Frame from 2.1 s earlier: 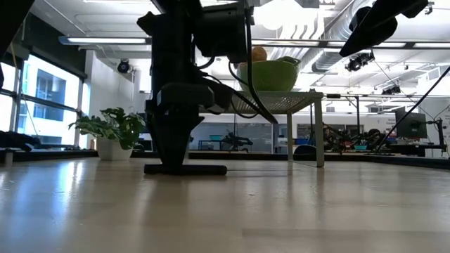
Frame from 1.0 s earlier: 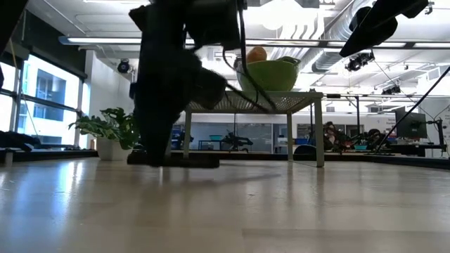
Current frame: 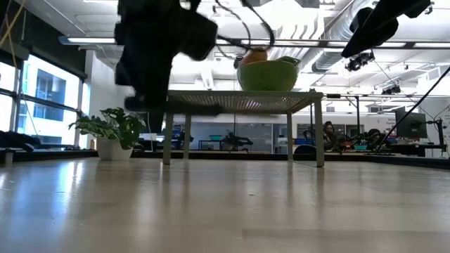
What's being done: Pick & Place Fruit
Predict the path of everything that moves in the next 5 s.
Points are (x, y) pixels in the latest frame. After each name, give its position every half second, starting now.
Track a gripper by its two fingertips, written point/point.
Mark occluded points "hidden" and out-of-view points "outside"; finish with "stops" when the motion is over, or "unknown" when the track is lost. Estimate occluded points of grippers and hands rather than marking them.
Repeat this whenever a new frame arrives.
black-handled knife: (188, 108) (191, 59) (200, 64) (201, 76) (199, 76) (195, 73) (195, 77) (195, 85) (196, 88) stops
robot's left gripper: (155, 117)/(158, 112) (164, 65)/(168, 59) (183, 64)/(188, 60) (189, 78)/(194, 75) (188, 83)/(193, 80) (190, 67)/(195, 64) (188, 78)/(194, 76) (191, 90)/(196, 88) (192, 94)/(197, 92) (194, 94)/(199, 92) (192, 94)/(203, 90)

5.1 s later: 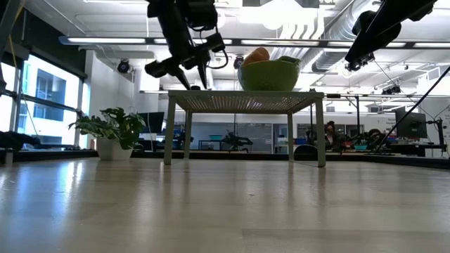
robot's left gripper: (192, 94)/(204, 89) (193, 88)/(206, 81) (187, 52)/(196, 42) (178, 16)/(180, 11) (164, 0)/(164, 0) (131, 20)/(131, 20) (105, 34)/(105, 34) (96, 45)/(96, 45) (103, 62)/(103, 62) (111, 65)/(110, 65) (116, 68)/(116, 68)
robot's right gripper: (368, 37)/(349, 59) (368, 37)/(349, 59) (369, 36)/(348, 57) (356, 25)/(340, 41) (352, 8)/(347, 26) (357, 48)/(354, 61) (372, 34)/(354, 57) (357, 59)/(345, 76) (350, 78)/(344, 92) (351, 61)/(343, 77) (349, 58)/(342, 76)

